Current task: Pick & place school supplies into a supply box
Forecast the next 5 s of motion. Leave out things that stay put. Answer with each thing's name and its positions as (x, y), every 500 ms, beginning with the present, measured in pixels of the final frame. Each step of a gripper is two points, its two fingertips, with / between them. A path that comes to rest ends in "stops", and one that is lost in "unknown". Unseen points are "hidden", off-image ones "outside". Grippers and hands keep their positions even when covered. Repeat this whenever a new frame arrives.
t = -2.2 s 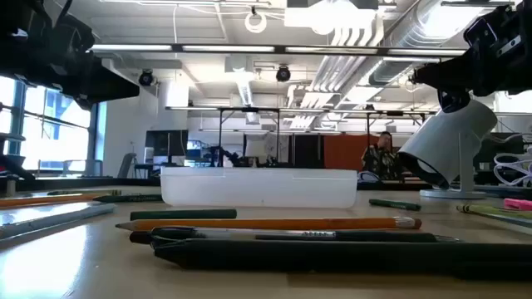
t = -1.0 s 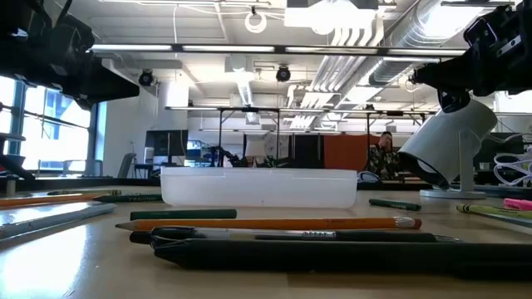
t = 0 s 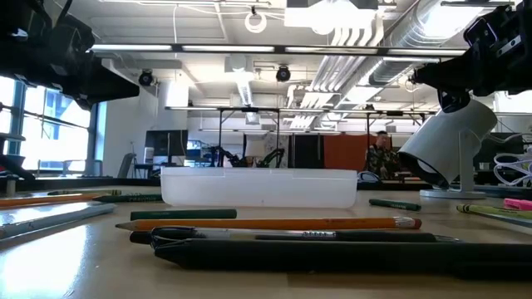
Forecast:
robot's left gripper: (139, 91)/(138, 87) (139, 91)/(138, 87) (139, 91)/(138, 87) (139, 91)/(138, 87) (142, 80)/(142, 76) (143, 75)/(143, 69) (148, 80)/(150, 75) (144, 80)/(147, 76) (139, 93)/(143, 90) (148, 92)/(150, 89) (137, 124)/(140, 122)
robot's right gripper: (415, 76)/(415, 76) (415, 76)/(415, 76) (415, 76)/(415, 76) (415, 76)/(415, 76) (415, 76)/(415, 76) (413, 69)/(413, 69) (420, 40)/(420, 40) outside outside (405, 1)/(405, 1) outside/(403, 0)

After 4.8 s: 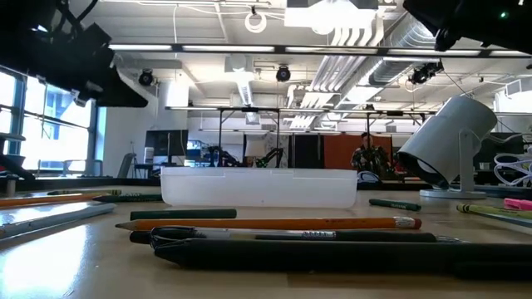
yellow-green crayon: (85, 193) (85, 193) (85, 193) (85, 193) (85, 193) (85, 193) (85, 193) (88, 191) (102, 186) (142, 145) (195, 105)
robot's left gripper: (146, 105)/(149, 103) (130, 141)/(132, 139) (125, 157)/(126, 155) (110, 170)/(110, 169) (104, 179)/(103, 178) (103, 187)/(103, 187) (105, 186)/(106, 186) (108, 192)/(109, 191) (114, 193)/(114, 193) (161, 138)/(162, 137) (223, 111)/(224, 110)
robot's right gripper: (403, 1)/(403, 1) (400, 7)/(400, 11) (400, 5)/(400, 12) (400, 5)/(400, 12) (400, 5)/(400, 12) (400, 5)/(400, 12) (400, 5)/(400, 12) (400, 5)/(400, 12) (401, 4)/(400, 11) (402, 2)/(401, 9) outside/(403, 6)

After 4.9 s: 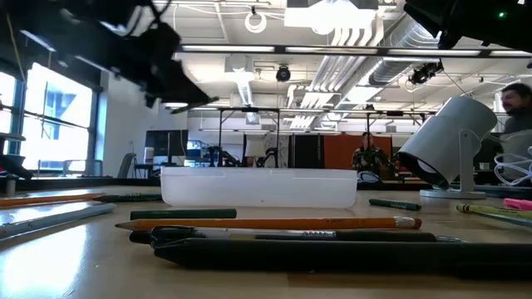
robot's left gripper: (212, 102)/(213, 100) (248, 177)/(251, 177) (275, 151)/(277, 149) (276, 162)/(275, 163) (265, 169)/(265, 170) (231, 117)/(231, 118) (151, 90)/(151, 91) (139, 130)/(140, 130) (136, 172)/(140, 169) (128, 190)/(135, 186) (140, 192)/(146, 187)
robot's right gripper: outside/(403, 6) outside/(403, 6) outside/(403, 6) (402, 1)/(401, 9) (401, 3)/(400, 11) (358, 27)/(358, 34) (300, 53)/(303, 57) (298, 59)/(301, 64) (297, 58)/(301, 63) (296, 56)/(300, 60) (299, 62)/(302, 68)

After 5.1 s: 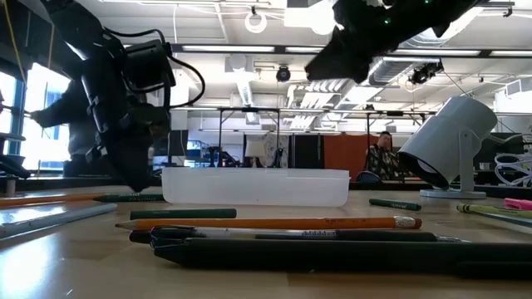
dark green crayon: (395, 204) (395, 204) (395, 204) (398, 204) (402, 203) (389, 179) (288, 123) (286, 189) (283, 199) stops
robot's left gripper: (142, 191)/(148, 187) (153, 187)/(160, 184) (162, 183)/(169, 179) (162, 183)/(169, 179) (162, 183)/(169, 179) (162, 183)/(169, 179) (162, 183)/(169, 179) (166, 181)/(173, 177) (184, 170)/(191, 163) (151, 187)/(158, 183) (166, 178)/(172, 176)
robot's right gripper: (304, 73)/(307, 79) (355, 114)/(358, 119) (369, 180)/(373, 181) (380, 204)/(385, 203) (387, 211)/(388, 211) (371, 177)/(371, 177) (277, 120)/(278, 120) (280, 170)/(282, 171) (278, 141)/(279, 148) (280, 133)/(281, 142) (278, 129)/(278, 138)

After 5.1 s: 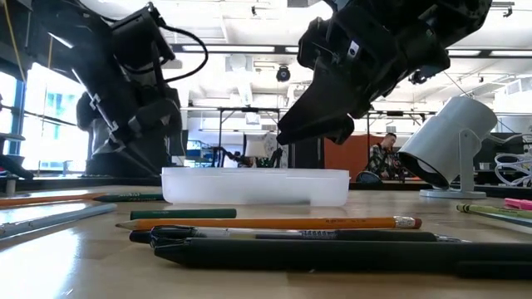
translucent plastic supply box: (255, 187) (256, 186) (264, 185) (279, 186) (294, 186) (298, 186) stops
dark green crayon: (131, 198) (131, 198) (131, 198) (131, 198) (131, 198) (131, 198) (131, 198) (131, 198) (136, 199) (141, 201) (145, 202)
light green pencil: hidden (158, 194) (158, 194) (158, 194) (158, 194) (158, 194) (157, 195) (157, 195) (159, 190) (162, 183) (152, 186)
robot's left gripper: (169, 177)/(175, 175) (169, 202)/(177, 203) (172, 211)/(182, 212) (172, 212)/(182, 213) (180, 207)/(190, 209) (175, 210)/(186, 211) (174, 214)/(186, 214) (174, 214)/(176, 214) (186, 204)/(189, 204) (190, 185)/(193, 184) (187, 181)/(189, 180)
robot's right gripper: (278, 129)/(278, 138) (278, 129)/(278, 138) (279, 128)/(279, 137) (284, 137)/(284, 146) (336, 200)/(338, 200) (326, 150)/(328, 155) (320, 89)/(320, 96) (318, 38)/(316, 47) (310, 15)/(308, 24) stops

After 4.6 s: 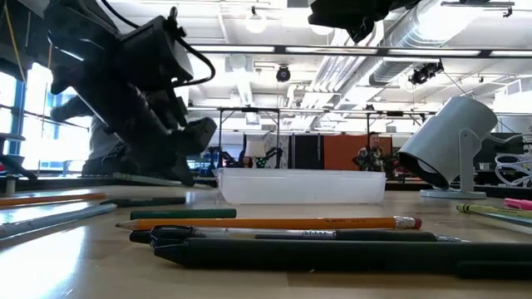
light green pencil: (163, 181) (148, 187) (134, 193) (125, 197) stops
pink pen: (522, 204) (522, 204) (522, 204) (522, 204) (522, 204) (522, 204) (526, 205) (516, 204) (433, 143) (344, 121) (302, 173)
robot's left gripper: (189, 189)/(191, 189) (188, 169)/(191, 168) (243, 112)/(244, 111) (219, 134)/(221, 131) (203, 148)/(205, 146) (203, 148)/(204, 147) (207, 141)/(209, 140) (208, 140)/(210, 139) (221, 127)/(223, 127) (246, 91)/(247, 90) (243, 89)/(246, 88)
robot's right gripper: (308, 10)/(307, 19) (310, 13)/(308, 23) (309, 8)/(307, 18) (320, 25)/(314, 34) (371, 72)/(365, 81) (484, 152)/(473, 151) outside/(526, 206) outside (487, 203)/(484, 203) (322, 95)/(322, 96) (285, 169)/(286, 168)

